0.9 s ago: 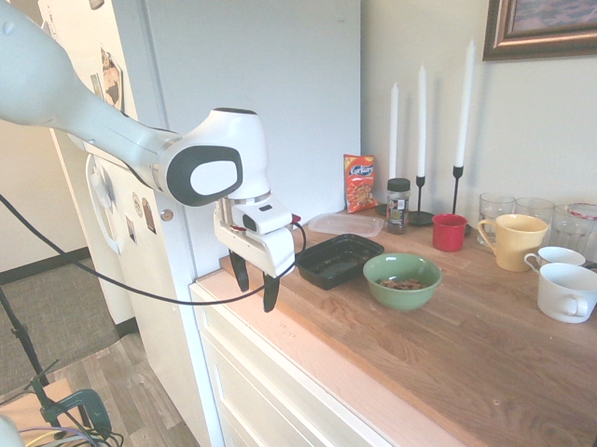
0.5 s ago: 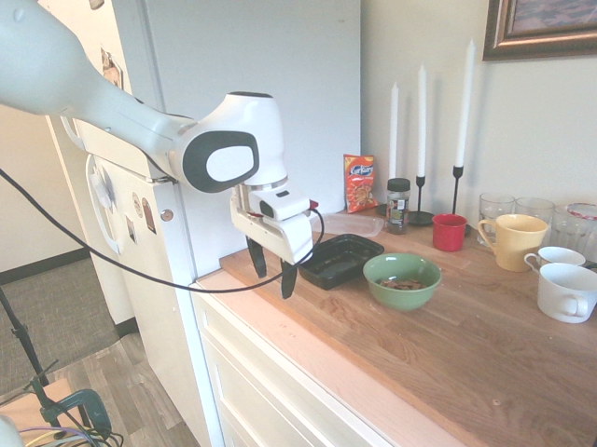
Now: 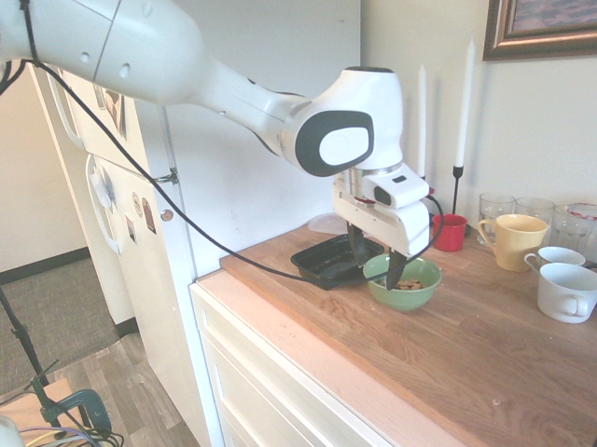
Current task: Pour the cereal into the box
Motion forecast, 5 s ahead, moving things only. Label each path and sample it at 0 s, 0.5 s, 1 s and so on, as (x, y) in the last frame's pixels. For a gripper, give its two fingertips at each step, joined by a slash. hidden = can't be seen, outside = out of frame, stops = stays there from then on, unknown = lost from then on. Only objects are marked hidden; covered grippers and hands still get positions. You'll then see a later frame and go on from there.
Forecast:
green bowl: (402, 280) (402, 280) (401, 285) (399, 289) (400, 291) (394, 277) (385, 259) (361, 228) (355, 214) (361, 201) (355, 206)
brown cereal pieces: (400, 286) (400, 286) (399, 289) (399, 293) (400, 295) (396, 281) (393, 269) hidden hidden hidden hidden
gripper: (393, 285)/(364, 265) (434, 306)/(404, 283) (429, 332)/(401, 305) (427, 336)/(402, 312) (420, 329)/(406, 316) (418, 319)/(414, 315) (417, 277)/(416, 275) (392, 231)/(390, 230) (379, 207)/(377, 208) (380, 184)/(379, 185) (368, 197)/(368, 199)

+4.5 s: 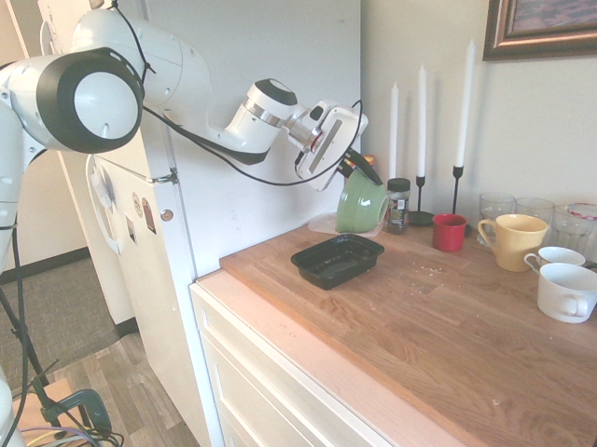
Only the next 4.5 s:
green bowl: (361, 201) (355, 206) (349, 212) (342, 217) (355, 230) (366, 239) (380, 255) (398, 277) (415, 299) (421, 303)
gripper: (380, 184)/(379, 185) (368, 197)/(368, 199) (366, 192)/(365, 194) (358, 197)/(357, 199) (377, 218)/(375, 218) (391, 251)/(389, 250) (407, 282)/(406, 280) (431, 310)/(429, 308) (442, 327)/(440, 325) (448, 331)/(446, 329)

